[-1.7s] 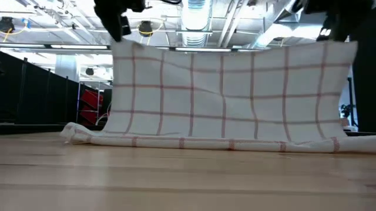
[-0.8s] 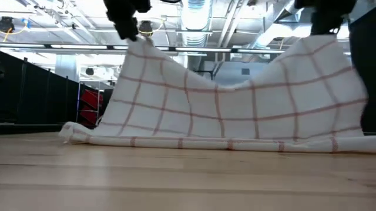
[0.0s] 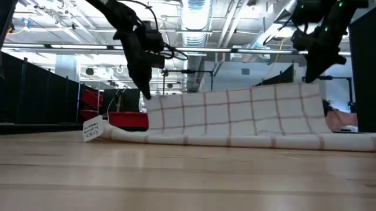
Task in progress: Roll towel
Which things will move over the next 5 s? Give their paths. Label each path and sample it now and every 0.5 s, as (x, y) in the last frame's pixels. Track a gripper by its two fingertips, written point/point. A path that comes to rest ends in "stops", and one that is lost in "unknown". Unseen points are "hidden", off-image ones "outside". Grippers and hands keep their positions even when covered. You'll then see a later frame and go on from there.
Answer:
white towel with red checks: (235, 121) (228, 125) (203, 128) (202, 131) (205, 133) (209, 135) (211, 135) (223, 134) (233, 135) stops
left gripper: (147, 100)/(150, 99) (147, 101)/(150, 100) (139, 99)/(142, 98) (135, 106)/(138, 106) (131, 104)/(135, 104) (126, 98)/(131, 99) (127, 100)/(132, 100) (129, 101)/(133, 101) (129, 101)/(134, 101) (140, 98)/(144, 97) (142, 126)/(147, 127)
right gripper: (306, 83)/(310, 83) (301, 99)/(305, 99) (299, 105)/(306, 105) (295, 101)/(301, 100) (278, 113)/(285, 113) (258, 129)/(267, 130) (267, 130)/(273, 130) (280, 124)/(284, 124) (293, 123)/(297, 123) (280, 115)/(288, 115) (258, 107)/(265, 106)

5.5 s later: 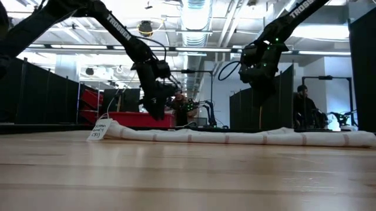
white towel with red checks: (234, 137) (234, 137) (234, 137) (234, 137) (232, 136) (231, 136) (224, 134) (219, 132) (207, 132) stops
left gripper: (156, 121)/(163, 120) (156, 130)/(162, 129) (157, 129)/(162, 128) (158, 130)/(163, 129) (158, 130)/(162, 130) (157, 131)/(160, 131) (163, 114)/(166, 113) (153, 113)/(156, 113) (145, 110)/(148, 110) (131, 103)/(136, 102) (96, 110)/(107, 110)
right gripper: (254, 107)/(261, 106) (254, 108)/(261, 107) (254, 108)/(261, 107) (254, 108)/(261, 107) (254, 108)/(261, 107) (254, 108)/(261, 107) (255, 108)/(261, 107) (255, 108)/(261, 107) (255, 108)/(262, 107) (257, 108)/(265, 107) (267, 108)/(276, 107)

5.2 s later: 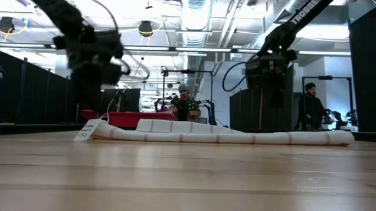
white towel with red checks: (209, 133) (209, 133) (209, 133) (209, 133) (209, 133) (210, 133) (210, 133) (208, 133) (206, 133) (203, 130) (196, 132)
left gripper: (82, 113)/(96, 114) (83, 122)/(99, 121) (85, 128)/(106, 125) (84, 126)/(102, 124) (85, 126)/(108, 124) (87, 123)/(107, 121) (88, 125)/(111, 123) (88, 124)/(108, 124) (90, 120)/(103, 119) (91, 108)/(97, 109) (80, 118)/(86, 118)
right gripper: (271, 107)/(281, 107) (270, 113)/(284, 113) (266, 113)/(282, 113) (266, 113)/(281, 113) (266, 113)/(281, 113) (264, 113)/(279, 113) (254, 114)/(266, 113) (256, 117)/(264, 115) (261, 131)/(265, 131) stops

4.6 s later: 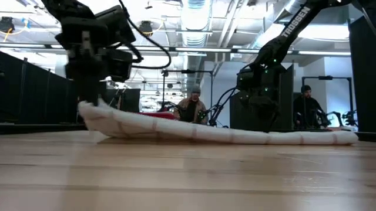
white towel with red checks: (202, 130) (195, 131) (196, 131) (203, 132) (204, 133) (204, 133) (204, 133) (206, 134) (211, 135) stops
left gripper: (90, 105)/(96, 106) (80, 117)/(85, 117) (84, 111)/(89, 112) (97, 107)/(105, 105) (103, 113)/(118, 108) (105, 120)/(129, 120) (107, 123)/(134, 124) (104, 126)/(127, 127) (102, 126)/(122, 127) (104, 126)/(119, 127) (106, 127)/(116, 127)
right gripper: (264, 132)/(268, 132) (263, 133)/(267, 133) (263, 133)/(268, 133) (264, 135)/(268, 135) (268, 132)/(274, 132) (280, 122)/(289, 122) (290, 128)/(305, 128) (302, 135)/(315, 134) (307, 135)/(320, 135) (304, 135)/(316, 136) (300, 135)/(311, 136)

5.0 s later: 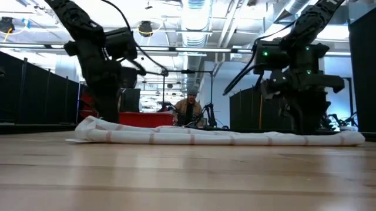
white towel with red checks: (213, 137) (215, 137) (217, 137) (217, 137) (216, 136) (214, 136) (211, 136) (212, 136) (208, 136) (203, 136) (197, 136)
left gripper: (106, 127)/(116, 127) (92, 124)/(103, 125) (104, 126)/(115, 127) (103, 125)/(113, 126) (104, 119)/(115, 119) (105, 113)/(116, 111) (106, 112)/(115, 109) (101, 129)/(108, 127) (89, 131)/(96, 129) (98, 101)/(103, 99) (111, 65)/(116, 64)
right gripper: (300, 135)/(311, 136) (302, 135)/(313, 136) (303, 135)/(314, 136) (303, 135)/(314, 136) (300, 135)/(310, 136) (298, 134)/(309, 135) (302, 134)/(316, 136) (318, 138)/(333, 141) (314, 138)/(329, 140) (299, 112)/(310, 114) (281, 77)/(287, 78)

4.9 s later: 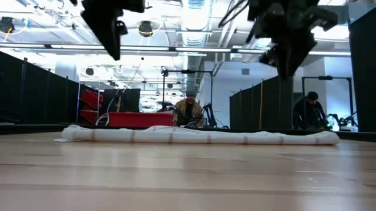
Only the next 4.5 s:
left gripper: (116, 60)/(119, 59) (94, 83)/(102, 84) (102, 115)/(109, 114) (107, 113)/(113, 112) (110, 100)/(116, 99) (111, 104)/(117, 102) (110, 113)/(116, 109) (104, 126)/(113, 123) (98, 132)/(109, 129) (97, 139)/(107, 131)
right gripper: (281, 78)/(287, 80) (280, 74)/(288, 73) (310, 120)/(318, 122) (322, 122)/(333, 123) (321, 107)/(331, 110) (316, 124)/(323, 129) (311, 134)/(317, 142) (308, 135)/(313, 145) stops

